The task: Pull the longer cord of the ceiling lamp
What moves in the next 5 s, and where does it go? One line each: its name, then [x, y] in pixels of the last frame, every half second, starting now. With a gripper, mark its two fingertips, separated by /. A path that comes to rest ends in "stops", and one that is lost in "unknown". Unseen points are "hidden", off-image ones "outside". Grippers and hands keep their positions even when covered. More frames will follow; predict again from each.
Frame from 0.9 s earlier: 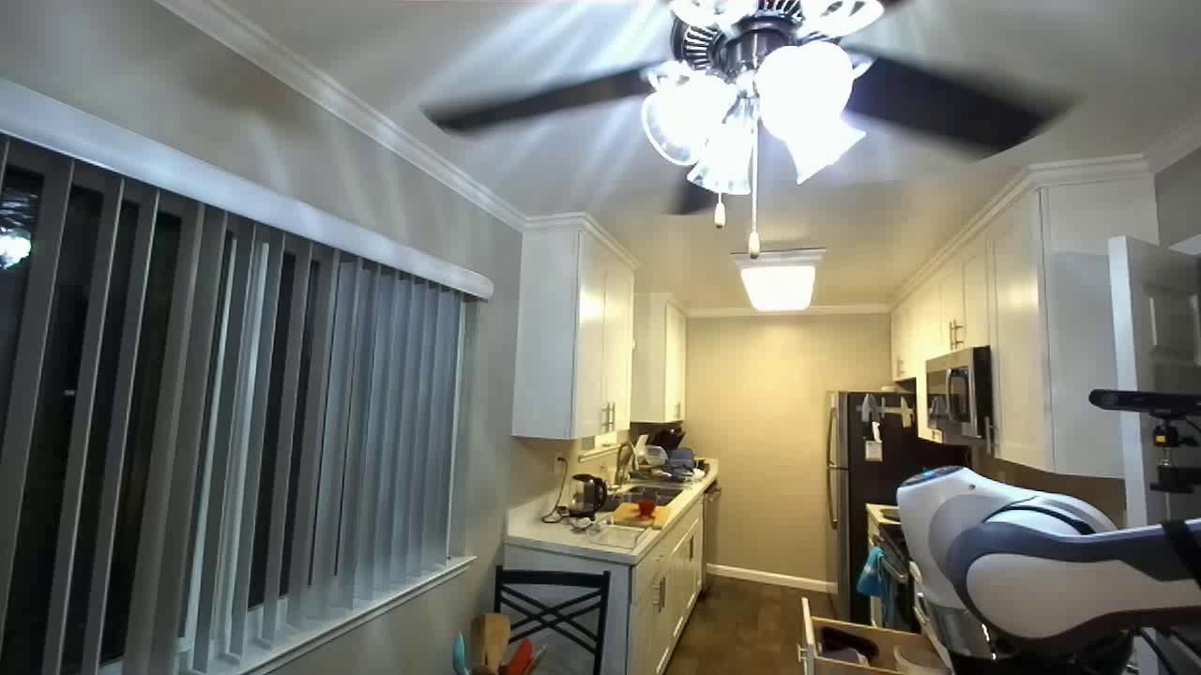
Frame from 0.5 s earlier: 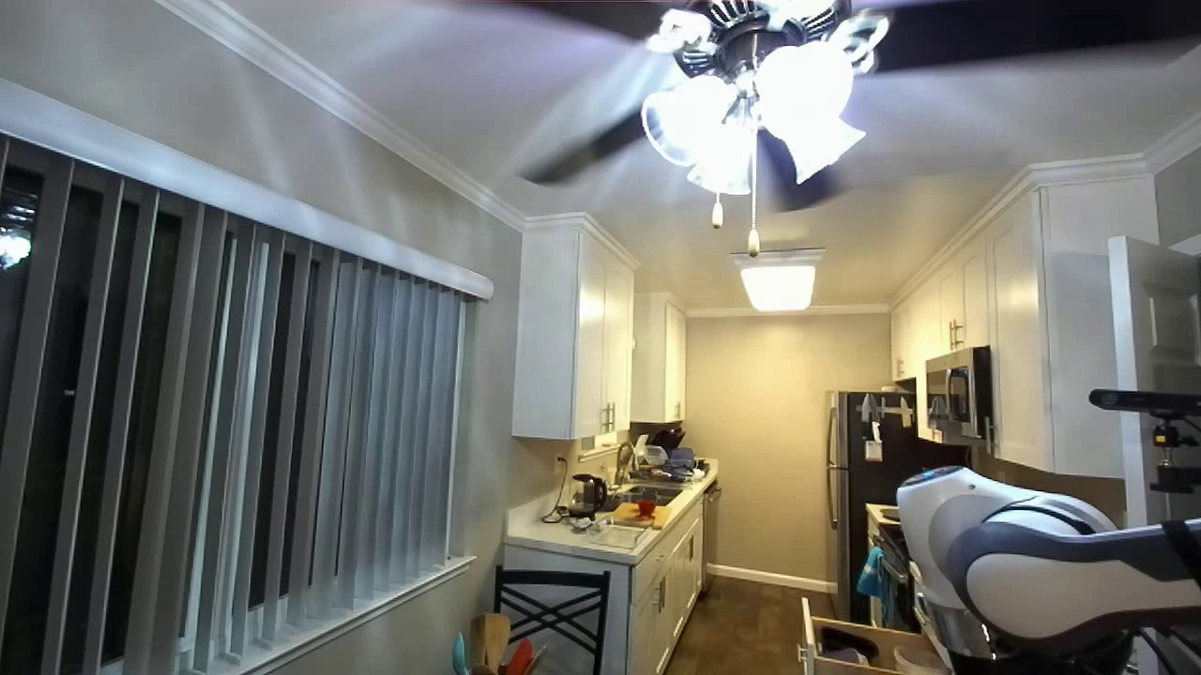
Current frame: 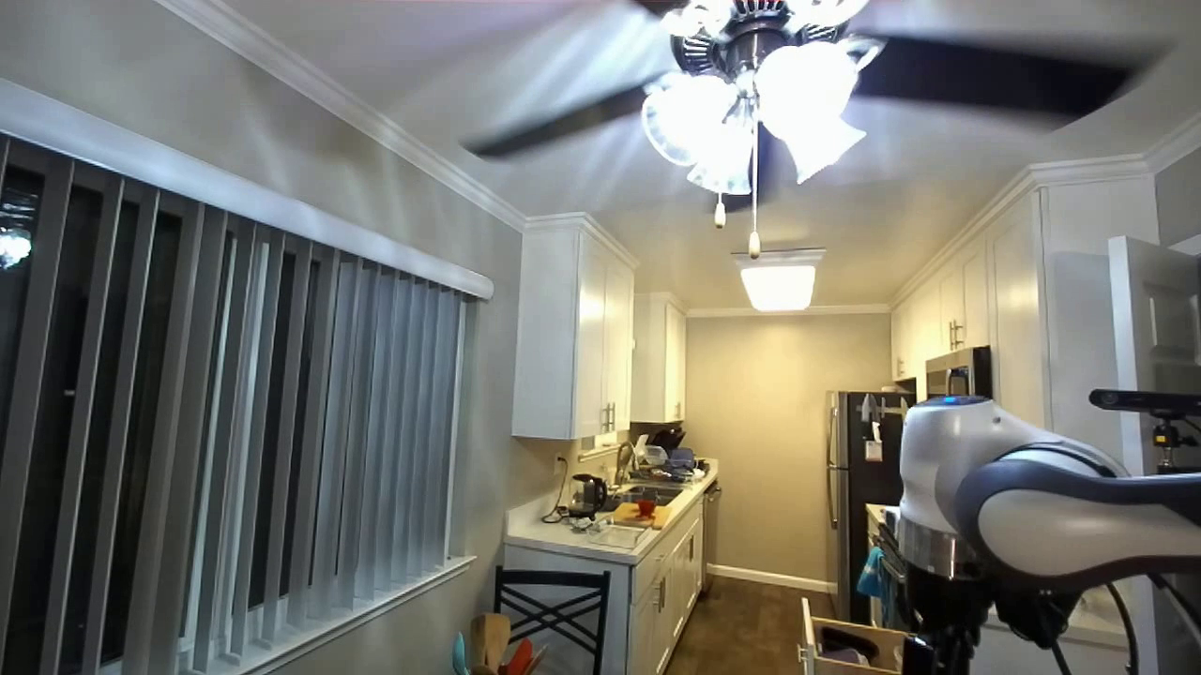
black robot gripper: outside outside outside [756, 400]/[801, 408] [732, 326]/[777, 344] [723, 258]/[768, 280] [724, 245]/[768, 261] [726, 231]/[768, 243] [729, 231]/[769, 238] [734, 237]/[772, 241] [739, 240]/[772, 241]

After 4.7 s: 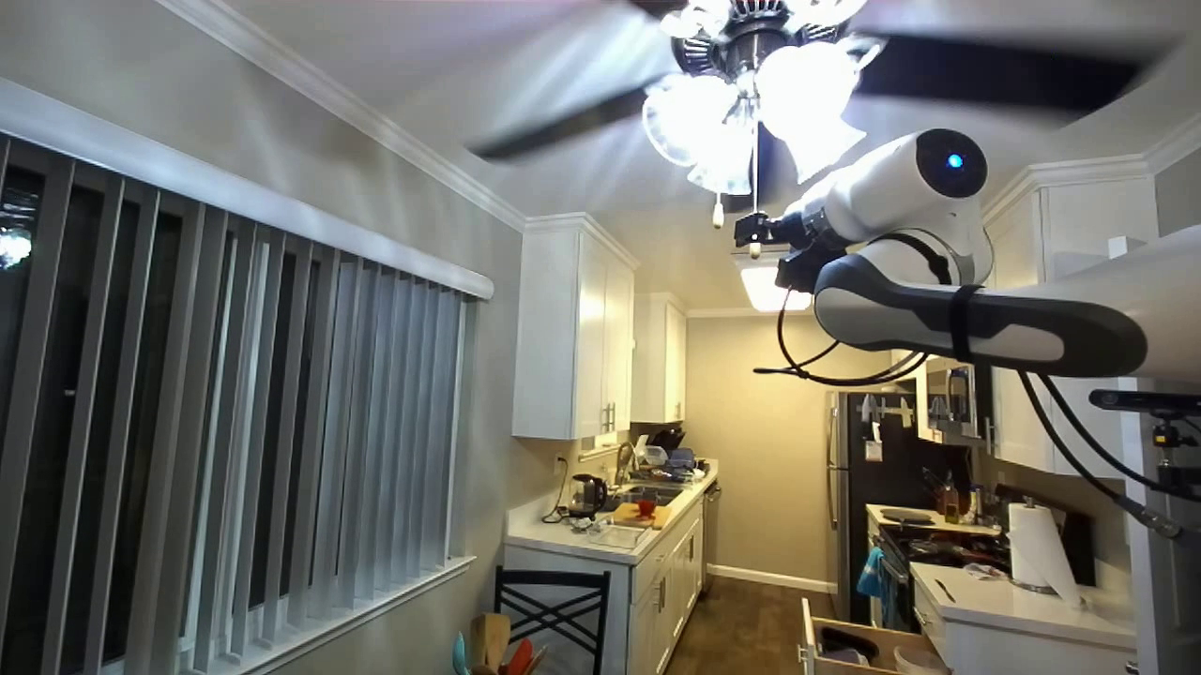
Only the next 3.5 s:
black robot gripper: [736, 240]/[773, 242] [743, 239]/[771, 241] [750, 239]/[769, 240] [753, 239]/[766, 241] [748, 242]/[762, 243] [744, 244]/[757, 244] stops

